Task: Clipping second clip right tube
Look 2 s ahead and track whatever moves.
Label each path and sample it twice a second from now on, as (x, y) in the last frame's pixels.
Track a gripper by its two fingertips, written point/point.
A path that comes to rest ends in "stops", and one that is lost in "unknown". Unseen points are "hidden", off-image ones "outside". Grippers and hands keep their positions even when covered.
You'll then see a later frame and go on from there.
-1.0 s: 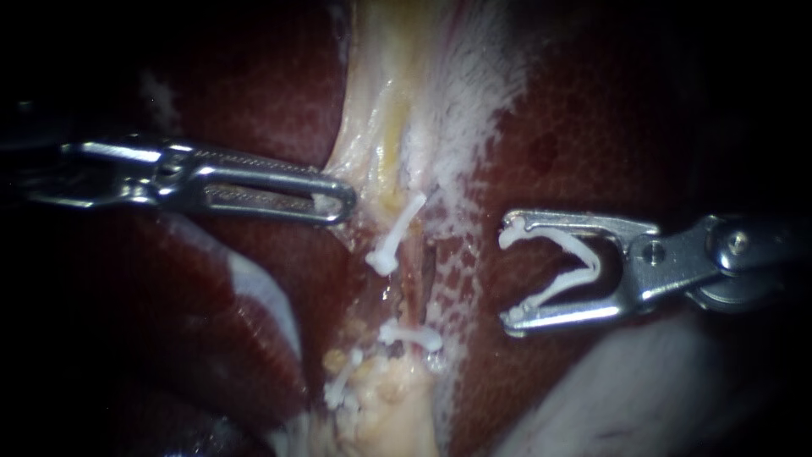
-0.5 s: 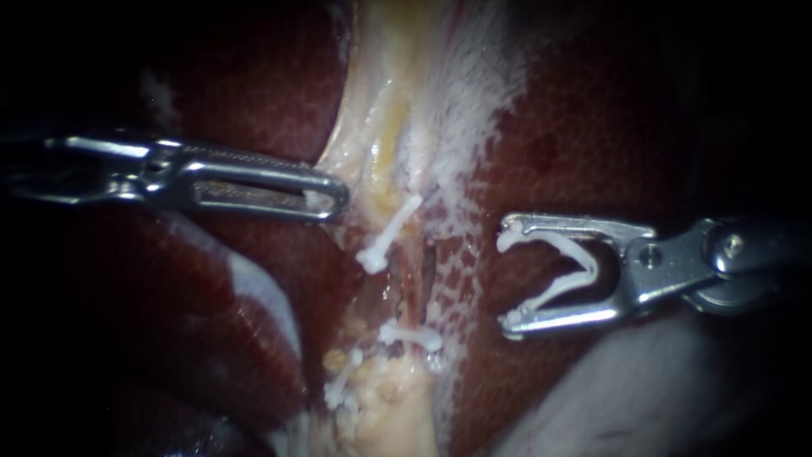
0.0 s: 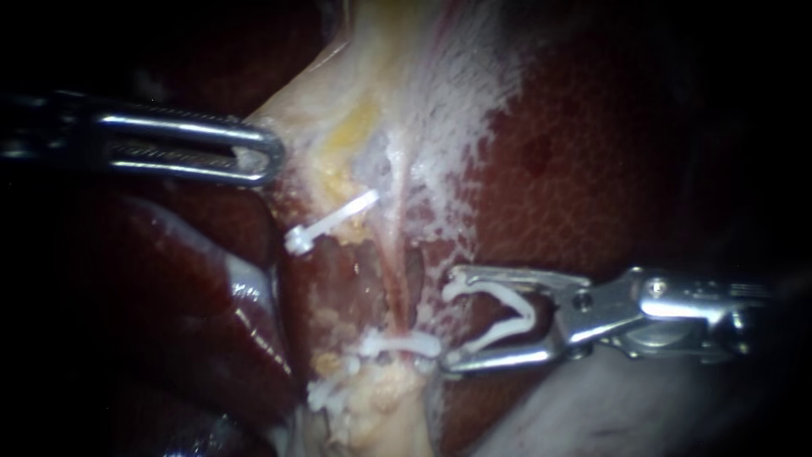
white surgical clip: (491, 315) (433, 326) (406, 336) (400, 345) (401, 347)
left gripper: (282, 161)/(278, 151) (272, 173)/(268, 163) (272, 178)/(268, 168) (276, 181)/(272, 170) (279, 181)/(275, 171)
right gripper: (450, 272)/(443, 364) (403, 285)/(386, 370) (380, 300)/(358, 381) (372, 318)/(352, 380) (365, 331)/(353, 364)

